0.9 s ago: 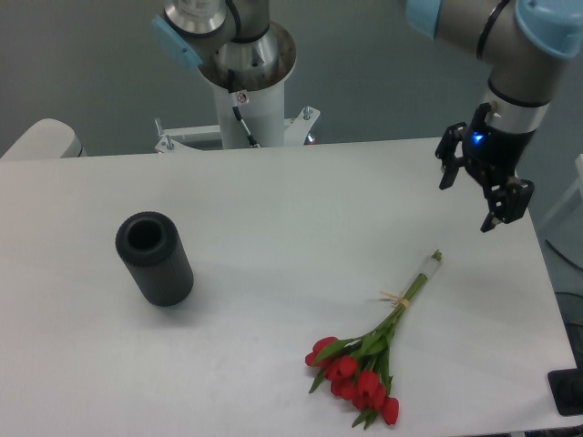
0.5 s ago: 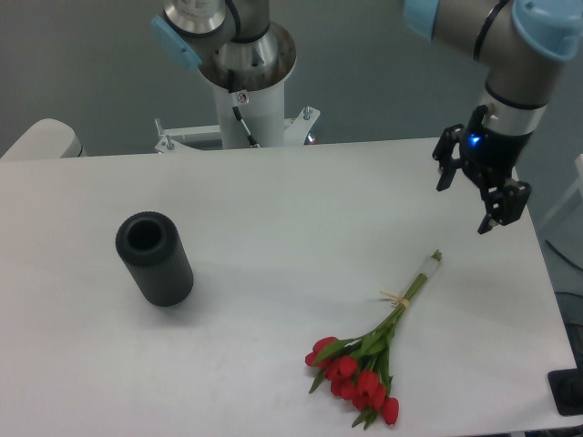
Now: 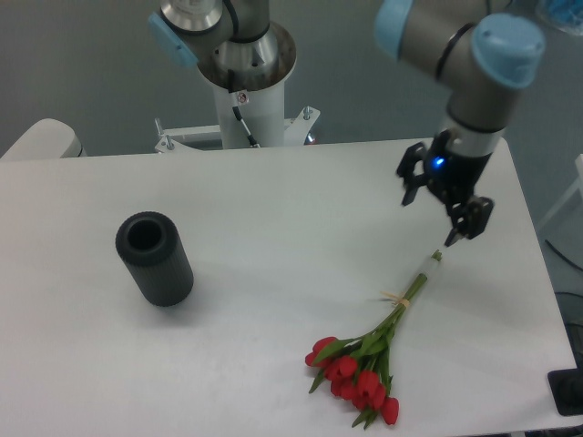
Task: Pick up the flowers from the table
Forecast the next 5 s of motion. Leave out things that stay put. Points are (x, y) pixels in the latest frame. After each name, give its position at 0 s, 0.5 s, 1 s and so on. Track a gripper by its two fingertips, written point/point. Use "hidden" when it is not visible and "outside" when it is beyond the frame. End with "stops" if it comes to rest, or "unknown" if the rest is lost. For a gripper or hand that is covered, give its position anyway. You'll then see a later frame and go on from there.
bouquet of red tulips: (373, 347) (373, 347) (373, 347) (373, 347) (373, 347) (373, 347) (372, 347) (373, 350) (371, 349) (354, 333) (337, 318)
gripper: (448, 241)/(408, 204) (409, 277)/(362, 252) (410, 322)/(362, 301) (411, 340)/(363, 318) (403, 344)/(358, 320) (397, 348)/(354, 325) (389, 347)/(360, 331) (384, 346)/(371, 339) (388, 347)/(378, 342) (390, 345)/(382, 340) (352, 312)/(342, 308)

